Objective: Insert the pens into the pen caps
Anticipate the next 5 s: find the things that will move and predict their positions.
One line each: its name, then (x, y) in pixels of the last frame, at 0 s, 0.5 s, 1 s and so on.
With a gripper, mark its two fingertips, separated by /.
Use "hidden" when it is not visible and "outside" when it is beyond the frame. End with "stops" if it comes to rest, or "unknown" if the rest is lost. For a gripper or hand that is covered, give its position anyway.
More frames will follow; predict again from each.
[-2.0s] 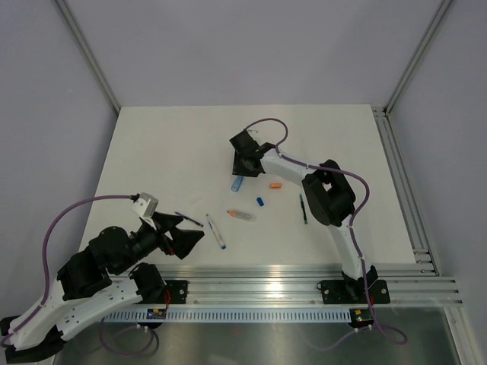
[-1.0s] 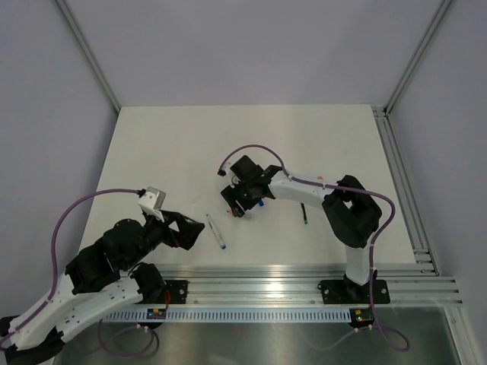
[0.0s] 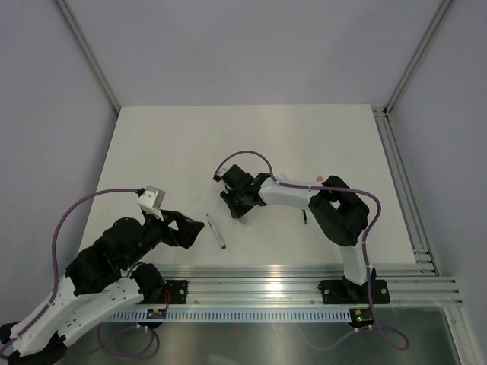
grey highlighter with orange tip: (240, 217) (235, 198) (239, 199) (243, 199) (237, 201) (228, 203) (225, 205) (224, 207) (226, 208) stops
orange highlighter cap: hidden hidden hidden hidden hidden (275, 186) (275, 186) (275, 186) (275, 186) (277, 190) (280, 195)
robot's left gripper: (179, 213)/(203, 222) (199, 216)/(219, 223) (228, 214)/(242, 219) (242, 211)/(250, 214) (244, 213)/(246, 214) (234, 215)/(236, 216) (230, 215)/(232, 216) (229, 218)/(231, 219) (231, 219)/(233, 220) stops
robot's right gripper: (235, 215)/(239, 212) (233, 196)/(237, 195) (238, 199)/(243, 198) (240, 197)/(244, 197) (239, 199)/(244, 198) (254, 196)/(259, 196) (275, 192)/(287, 196) (273, 182)/(286, 187) (273, 182)/(285, 187) (275, 184)/(283, 187) (277, 194)/(287, 194)

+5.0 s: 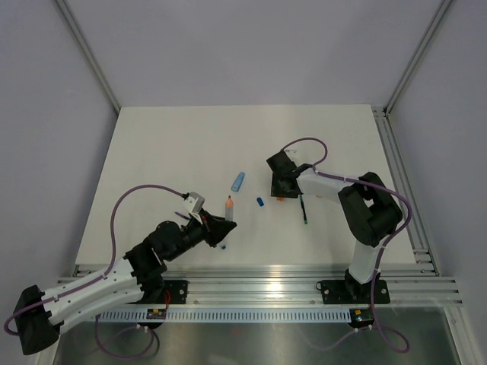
grey highlighter with orange tip: (229, 211) (229, 211) (230, 211) (232, 212) (237, 214) (241, 216) stops
orange highlighter cap: (280, 195) (279, 195) (278, 195) (277, 193) (276, 190) (274, 187) (266, 189) (254, 192) (248, 191) stops
robot's left gripper: (233, 221)/(235, 222) (234, 221)/(235, 222) (234, 221)/(235, 222) (234, 222)/(236, 223) (235, 222)/(237, 223) (245, 228)/(246, 229) (252, 230)/(252, 232) stops
robot's right gripper: (277, 194)/(287, 195) (277, 196)/(287, 196) (275, 194)/(281, 194) (274, 193)/(281, 194) (279, 196)/(279, 196) (272, 187)/(272, 187) (264, 187)/(264, 187) (251, 191)/(251, 191) (248, 188)/(248, 188) stops

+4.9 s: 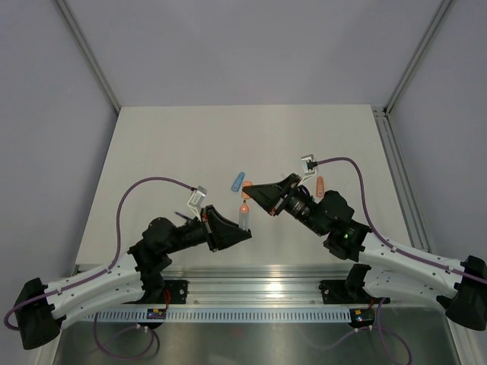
grey highlighter with orange tip: (243, 216) (244, 217) (248, 217) (252, 220) (253, 222) (252, 224) (248, 224) (240, 220) (250, 204) (274, 194) (274, 195)
orange highlighter cap: (247, 190) (244, 200) (249, 201) (254, 202) (256, 205) (255, 207) (249, 208) (239, 204) (249, 189) (272, 181) (271, 183)
robot's left gripper: (250, 231)/(250, 233) (250, 232)/(250, 233) (254, 232)/(254, 233) (256, 232)/(256, 234) (261, 234)/(261, 236) (259, 240)/(259, 242) (251, 235)/(252, 236) (246, 228)/(249, 234) (235, 217)/(243, 234) (205, 215)/(220, 232) (194, 218)/(214, 233)
robot's right gripper: (246, 187)/(246, 187) (244, 197)/(244, 197) (248, 199)/(248, 199) (252, 201)/(252, 201) (256, 204)/(256, 204) (256, 211)/(256, 211) (244, 205)/(244, 205) (234, 209)/(234, 209) (252, 184)/(252, 184) (272, 174)/(272, 174) (272, 181)/(272, 181)

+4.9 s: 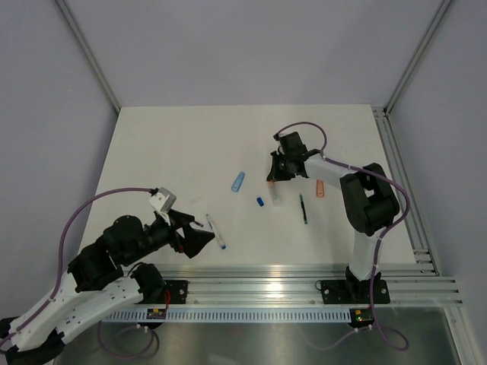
white marker with blue band: (216, 231) (216, 231) (217, 231) (218, 231) (219, 230) (221, 229) (232, 209) (232, 201) (228, 202) (225, 202) (210, 200)
robot's left gripper: (195, 218)/(214, 233) (191, 216)/(211, 229) (185, 212)/(207, 223) (158, 207)/(183, 208) (155, 207)/(179, 205) (160, 208)/(184, 207) (192, 210)/(210, 217) (226, 213)/(232, 218) (232, 216)/(234, 218) (230, 218)/(231, 219) (212, 213)/(213, 214)
robot's right gripper: (272, 179)/(272, 179) (267, 182)/(276, 182) (242, 184)/(253, 182) (211, 224)/(223, 219) (214, 225)/(221, 222) (220, 222)/(220, 222) (231, 202)/(231, 202) (233, 191)/(233, 191) (228, 192)/(228, 192) (224, 196)/(230, 195) (242, 205)/(248, 202)

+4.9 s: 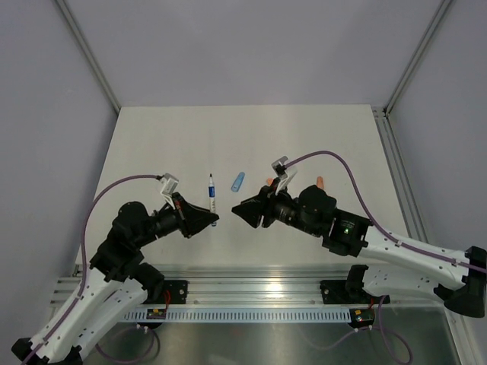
white marker with blue band: (212, 200) (201, 203) (193, 204) (192, 204) (192, 203) (192, 203) (196, 203) (212, 209) stops
small blue marker cap: hidden hidden (260, 202) (260, 202) (261, 202) (262, 201) (258, 198) (234, 183) (223, 176) (217, 181) (216, 187)
robot's left gripper: (216, 213)/(218, 214) (199, 217)/(201, 218) (197, 216)/(199, 218) (196, 215)/(198, 217) (196, 215)/(198, 216) (196, 215)/(198, 216) (199, 216)/(200, 217) (213, 222)/(215, 224) stops
robot's right gripper: (234, 207)/(241, 202) (266, 206)/(271, 206) (258, 198)/(266, 196) (259, 198)/(266, 196) (260, 200)/(264, 199) (261, 199)/(262, 199) (259, 194)/(259, 194) (236, 177)/(236, 177) (224, 168)/(224, 168) (218, 175)/(218, 175) (218, 180)/(218, 180)

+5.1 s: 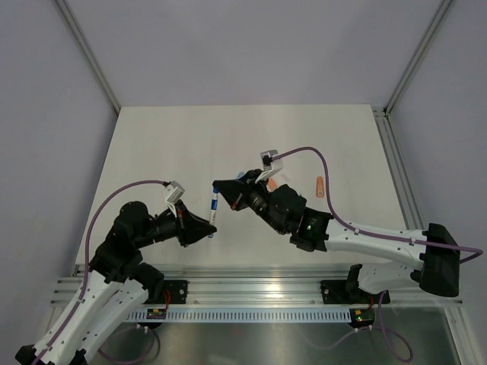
white marker with blue band: (213, 212) (214, 216) (219, 223) (225, 224) (230, 226) (232, 230) (235, 238) (239, 247) (240, 240) (241, 234) (242, 236)
small blue marker cap: (216, 188) (218, 194) (224, 201) (232, 203) (237, 205) (238, 208) (242, 217) (242, 226) (239, 219) (237, 212) (239, 211)
robot's left gripper: (215, 226)/(216, 227) (215, 228)/(216, 230) (218, 236)/(219, 237) (225, 236)/(225, 237) (229, 237)/(229, 238) (232, 239)/(233, 239) (230, 237)/(232, 237) (241, 251)/(242, 252) (242, 242)/(243, 244) (243, 235)/(243, 237) (246, 236)/(247, 239)
robot's right gripper: (218, 182)/(218, 182) (218, 189)/(218, 189) (225, 198)/(225, 198) (233, 200)/(233, 200) (239, 202)/(239, 202) (238, 207)/(238, 207) (240, 215)/(240, 215) (242, 226)/(242, 226) (238, 217)/(240, 216) (236, 222)/(239, 220) (239, 221)/(242, 220)

